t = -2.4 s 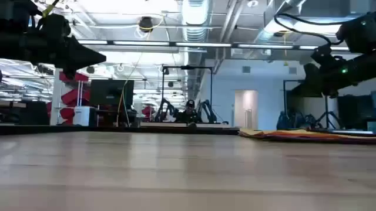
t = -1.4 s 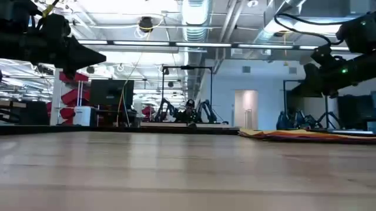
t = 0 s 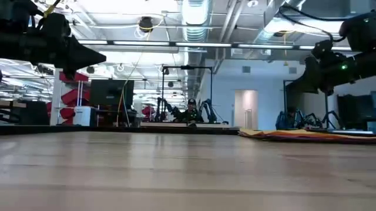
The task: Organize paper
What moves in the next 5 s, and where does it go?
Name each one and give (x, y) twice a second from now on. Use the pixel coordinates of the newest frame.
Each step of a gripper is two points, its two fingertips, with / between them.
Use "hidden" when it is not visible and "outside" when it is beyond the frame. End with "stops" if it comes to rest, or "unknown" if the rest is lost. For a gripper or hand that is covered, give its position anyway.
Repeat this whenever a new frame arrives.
yellow paper sheet: (301, 134) (301, 134) (301, 134) (301, 134) (301, 134) (294, 132) (259, 127) (226, 122) (197, 124) (172, 129) (175, 135)
left gripper: (106, 59)/(105, 57) (106, 59)/(105, 57) (106, 57)/(105, 56) (105, 57)/(103, 56) (104, 57)/(103, 56) (104, 57)/(103, 56) (105, 59)/(104, 58) (106, 64)/(105, 63) (113, 76)/(112, 74) (120, 81)/(120, 79) (135, 97)/(136, 95)
right gripper: (283, 89)/(284, 88) (283, 81)/(284, 79) (283, 107)/(280, 105) (276, 135)/(269, 130) (275, 134)/(269, 128) (276, 132)/(270, 127) (249, 117)/(245, 113) (223, 106)/(220, 103) (192, 109)/(190, 107) (159, 109)/(158, 107) (169, 99)/(167, 96)

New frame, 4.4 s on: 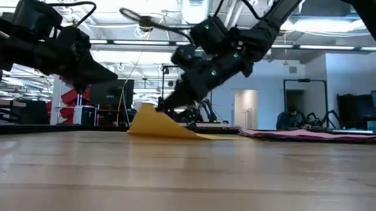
yellow paper sheet: (172, 128) (174, 134) (175, 136) (159, 136) (125, 135) (113, 135) (101, 134) (92, 134) stops
left gripper: (117, 77)/(116, 76) (132, 94)/(133, 92) (137, 132)/(140, 129) (122, 135)/(125, 134) (121, 104)/(123, 102) (110, 115)/(113, 114) (100, 127)/(102, 126) (91, 134)/(93, 133) (99, 129)/(101, 128) (113, 123)/(115, 122) (113, 124)/(115, 123)
right gripper: (157, 111)/(156, 109) (167, 101)/(165, 98) (196, 103)/(194, 100) (216, 114)/(213, 111) (213, 112)/(210, 110) (214, 113)/(212, 111) (215, 115)/(213, 113) (216, 115)/(214, 114) (238, 117)/(235, 115) (268, 122)/(264, 119) (273, 136)/(268, 131)

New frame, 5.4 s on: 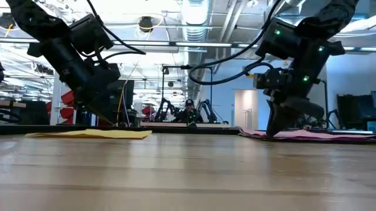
pink paper sheet: (303, 135) (297, 133) (274, 131) (266, 135) (266, 135) (259, 136) (248, 136) (246, 136) (246, 136) (238, 136) (220, 137)
left gripper: (113, 124)/(115, 123) (115, 123)/(118, 121) (127, 115)/(130, 113) (131, 114)/(134, 112) (126, 118)/(129, 116) (126, 120)/(128, 118) (125, 121)/(128, 119) (125, 121)/(128, 120) (125, 121)/(128, 120) (124, 121)/(127, 120) (117, 127)/(120, 126)
right gripper: (270, 137)/(267, 133) (257, 129)/(254, 126) (214, 115)/(210, 112) (196, 120)/(192, 118) (216, 125)/(213, 123) (216, 136)/(214, 134) (212, 134)/(210, 131) (222, 130)/(220, 129) (221, 133)/(219, 131) (215, 133)/(212, 130) (206, 135)/(203, 133)

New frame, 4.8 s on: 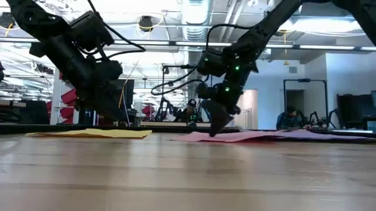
yellow paper sheet: (91, 134) (92, 134) (81, 134) (75, 134) (77, 134) (81, 134) (85, 134) (88, 134) stops
pink paper sheet: (226, 137) (211, 137) (211, 137) (208, 137) (208, 137) (209, 137) (211, 137) (214, 138) stops
left gripper: (123, 121)/(126, 120) (107, 137)/(111, 135) (92, 137)/(96, 135) (88, 136)/(91, 134) (89, 135)/(92, 134) (91, 135)/(94, 135) (94, 132)/(98, 132) (98, 129)/(102, 128) (99, 132)/(102, 131) (101, 131)/(104, 130) (125, 113)/(128, 112)
right gripper: (212, 137)/(210, 135) (196, 131)/(193, 130) (197, 131)/(194, 130) (194, 136)/(192, 134) (193, 137)/(191, 135) (192, 137)/(190, 135) (195, 132)/(192, 130) (198, 125)/(195, 123) (200, 120)/(198, 118) stops

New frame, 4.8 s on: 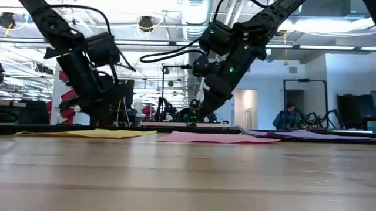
pink paper sheet: (215, 138) (215, 138) (215, 138) (212, 137) (209, 137) (205, 137) (200, 137) (195, 137) stops
left gripper: (107, 126)/(110, 125) (153, 94)/(155, 92) (193, 116)/(195, 114) (187, 125)/(190, 123) (181, 133)/(184, 132) (178, 137)/(181, 135) (175, 137)/(178, 135) (173, 136)/(176, 135) (175, 134)/(178, 132) (185, 123)/(188, 121) (191, 95)/(193, 93)
right gripper: (200, 120)/(197, 118) (205, 117)/(203, 115) (229, 100)/(227, 98) (237, 103)/(235, 101) (245, 107)/(243, 104) (248, 108)/(246, 105) (248, 108)/(246, 105) (250, 109)/(248, 107) (251, 109)/(249, 108) (247, 107)/(245, 104) (253, 100)/(251, 98)

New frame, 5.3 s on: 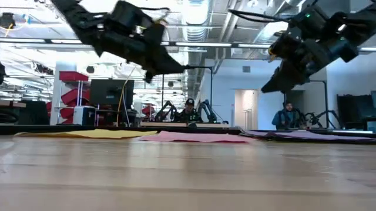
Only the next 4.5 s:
purple paper sheet: (304, 135) (304, 135) (304, 135) (304, 135) (305, 133) (317, 133) (337, 131) (335, 141) (335, 144) (335, 144)
left gripper: (183, 72)/(185, 69) (168, 76)/(170, 74) (153, 81)/(154, 78) (149, 84)/(150, 81) (148, 87)/(149, 84) (147, 88)/(149, 86) (147, 88)/(149, 86) (147, 90)/(148, 87) stops
right gripper: (263, 93)/(261, 90) (270, 113)/(267, 109) (278, 134)/(273, 129) (275, 139)/(271, 134) (273, 128)/(270, 126) (311, 125)/(308, 123) (365, 112)/(365, 110) outside outside (375, 144)/(371, 137)

